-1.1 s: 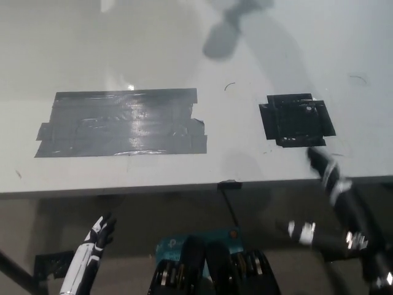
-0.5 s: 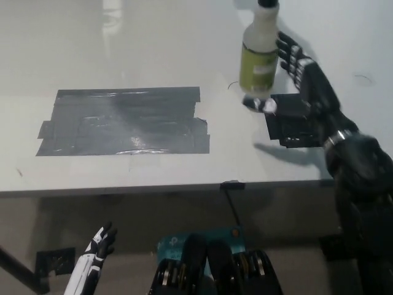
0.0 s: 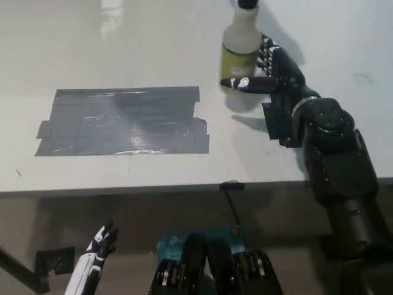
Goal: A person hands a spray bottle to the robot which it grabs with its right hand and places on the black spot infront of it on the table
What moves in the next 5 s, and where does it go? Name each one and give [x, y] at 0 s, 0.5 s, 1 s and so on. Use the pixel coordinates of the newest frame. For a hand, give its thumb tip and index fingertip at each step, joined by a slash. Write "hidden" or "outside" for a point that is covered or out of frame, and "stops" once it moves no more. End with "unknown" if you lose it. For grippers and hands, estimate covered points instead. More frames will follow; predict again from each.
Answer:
spray bottle with green label: [242, 44] [246, 45] [238, 39] [248, 38] [300, 44] [326, 55] [311, 76] [312, 80] [311, 79] [316, 81] [315, 82]
left robot hand: [104, 227]/[112, 221] [104, 222]/[112, 217] [104, 218]/[112, 213] [103, 214]/[112, 209] [103, 214]/[111, 209] [102, 214]/[110, 209] [101, 214]/[110, 209] [101, 213]/[109, 208] [101, 211]/[109, 206] [99, 206]/[108, 202] [98, 203]/[107, 200]
right robot hand: [221, 82]/[260, 34] [218, 71]/[258, 31] [211, 56]/[246, 25] [224, 50]/[255, 32] [273, 53]/[305, 41] [297, 61]/[331, 55] [280, 83]/[313, 77] [285, 93]/[314, 78] [285, 108]/[318, 71] [307, 125]/[334, 74] [338, 144]/[381, 79]

